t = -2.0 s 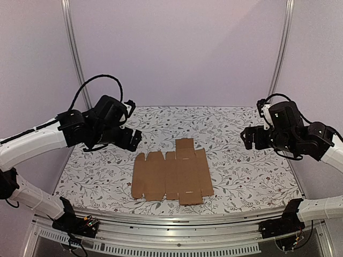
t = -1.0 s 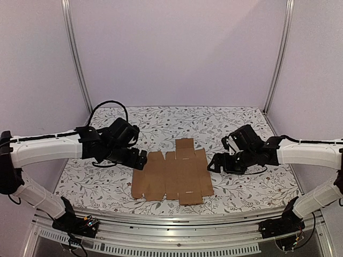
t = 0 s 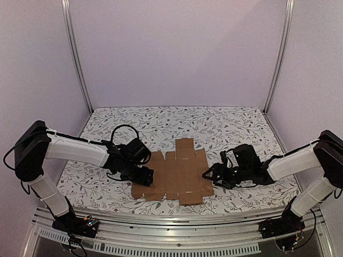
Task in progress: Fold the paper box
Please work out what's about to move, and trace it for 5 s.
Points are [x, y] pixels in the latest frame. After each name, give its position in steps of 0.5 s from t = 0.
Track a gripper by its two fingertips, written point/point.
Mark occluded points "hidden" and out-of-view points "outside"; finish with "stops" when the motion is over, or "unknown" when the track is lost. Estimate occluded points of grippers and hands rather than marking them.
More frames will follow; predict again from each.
brown cardboard box blank: [173, 175] [174, 174] [175, 173] [174, 167] [176, 161] [181, 167] [186, 173] [186, 180] [183, 185] [181, 178] [177, 179]
robot's left gripper: [135, 178]/[152, 181] [137, 177]/[153, 181] [138, 177]/[154, 180] [133, 171]/[151, 175] [114, 137]/[137, 142] [107, 142]/[129, 147] [111, 151]/[132, 156] [116, 153]/[137, 157] [119, 160]/[137, 162] [120, 160]/[134, 161] [134, 148]/[134, 148]
robot's right gripper: [203, 176]/[214, 182] [201, 176]/[207, 182] [205, 181]/[205, 181] [202, 169]/[202, 169] [206, 155]/[206, 155] [205, 151]/[205, 150] [205, 151]/[205, 151] [202, 153]/[202, 153] [198, 156]/[198, 156] [197, 151]/[197, 151] [193, 154]/[193, 153]

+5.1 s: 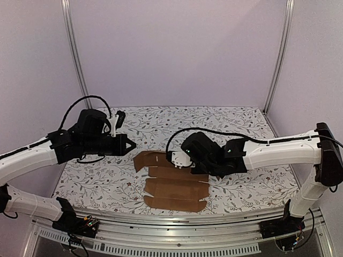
brown cardboard box blank: [177, 179] [174, 180] [171, 180] [167, 178] [166, 176] [167, 175] [171, 183] stops
robot's left gripper: [135, 146]/[135, 146] [142, 150]/[142, 150] [148, 155]/[148, 155] [152, 149]/[152, 149] [146, 148]/[146, 148] [130, 162]/[130, 162] [130, 162]/[130, 162] [136, 167]/[136, 167] [142, 168]/[142, 168] [146, 172]/[146, 172] [152, 174]/[152, 174]
robot's right gripper: [192, 154]/[192, 154] [190, 155]/[190, 155] [187, 154]/[187, 154] [186, 156]/[186, 156] [186, 155]/[186, 155] [187, 151]/[187, 151] [191, 161]/[191, 161] [194, 163]/[194, 163] stops

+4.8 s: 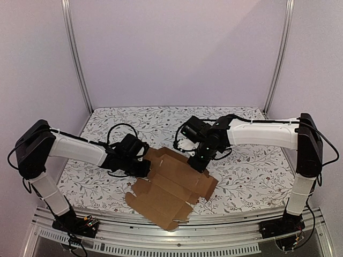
brown cardboard box blank: [171, 184] [171, 185] [172, 186] [173, 186] [173, 186] [175, 185] [176, 186] [177, 189] stops
robot's left gripper: [150, 173]/[150, 173] [156, 176]/[156, 176] [153, 172]/[153, 172] [135, 152]/[135, 152] [120, 156]/[121, 156] [130, 162]/[132, 162] [140, 164]/[142, 164] [143, 172]/[146, 173] [143, 176]/[147, 177] [142, 179]/[148, 181] [146, 175]/[152, 179]
robot's right gripper: [195, 165]/[195, 165] [195, 165]/[195, 165] [196, 167]/[196, 167] [194, 163]/[194, 163] [189, 158]/[189, 158] [188, 156]/[188, 156] [187, 157]/[187, 157] [189, 160]/[189, 159] [188, 162]/[188, 162] stops

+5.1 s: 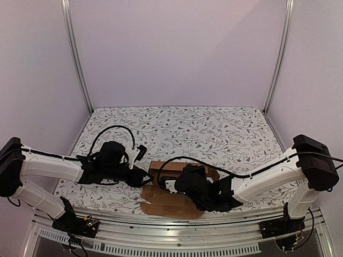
brown cardboard box blank: [178, 188] [179, 190] [179, 191] [180, 191] [179, 191] [178, 193] [180, 192] [185, 188] stops
robot's left gripper: [146, 175]/[153, 179] [149, 176]/[156, 181] [151, 176]/[158, 180] [156, 174]/[162, 177] [159, 173]/[161, 174] [160, 172]/[160, 173] [164, 169]/[164, 170] [170, 164]/[170, 164] stops
robot's right gripper: [188, 165]/[188, 165] [190, 168]/[190, 168] [192, 169]/[192, 169] [193, 172]/[193, 172] [194, 172]/[194, 172] [191, 182]/[192, 172] [181, 179]/[189, 158] [189, 149]/[199, 142] [182, 151]/[182, 151] [175, 156]/[175, 156] [171, 155]/[171, 155]

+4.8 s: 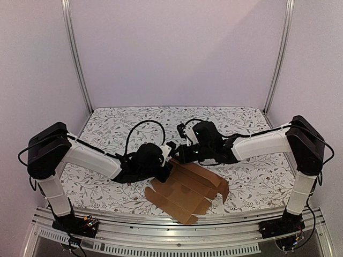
robot's left gripper: [171, 166]/[171, 166] [168, 167]/[172, 169] [166, 166]/[172, 170] [168, 165]/[175, 170] [168, 165]/[175, 168] [172, 166]/[175, 168] [174, 166]/[175, 166] [177, 162]/[177, 162] [185, 161]/[185, 162] [187, 167]/[187, 168] [187, 168]/[187, 168]
robot's right gripper: [172, 155]/[172, 155] [169, 158]/[169, 158] [169, 159]/[169, 159] [169, 159]/[169, 159] [170, 159]/[170, 159] [171, 160]/[171, 160] [170, 159]/[171, 159] [177, 157]/[185, 156] [187, 158]/[194, 155] [188, 158]/[192, 157] [185, 160]/[185, 160]

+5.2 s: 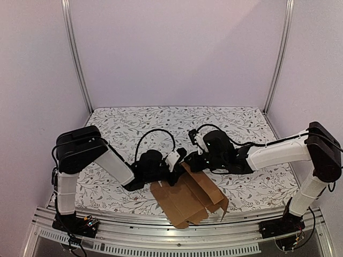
brown cardboard box blank: [188, 194] [188, 194] [188, 194] [186, 191] [182, 185] [175, 178] [175, 180] [174, 182] [175, 184] stops
robot's left gripper: [186, 167]/[187, 169] [186, 165]/[189, 168] [187, 166]/[189, 167] [187, 166]/[187, 166] [174, 158]/[175, 159] [158, 157]/[158, 157] [153, 163]/[154, 163] [152, 167]/[153, 168] [154, 169]/[154, 169] [156, 170]/[157, 170] [160, 171]/[161, 171]
robot's right gripper: [185, 160]/[185, 160] [185, 161]/[185, 161] [185, 161]/[185, 161] [184, 161]/[184, 161] [192, 161]/[192, 161] [207, 160]/[207, 160] [208, 160]/[208, 160] [207, 162]/[207, 162] [201, 162]/[201, 162] [196, 165]/[196, 165] [194, 163]/[194, 163]

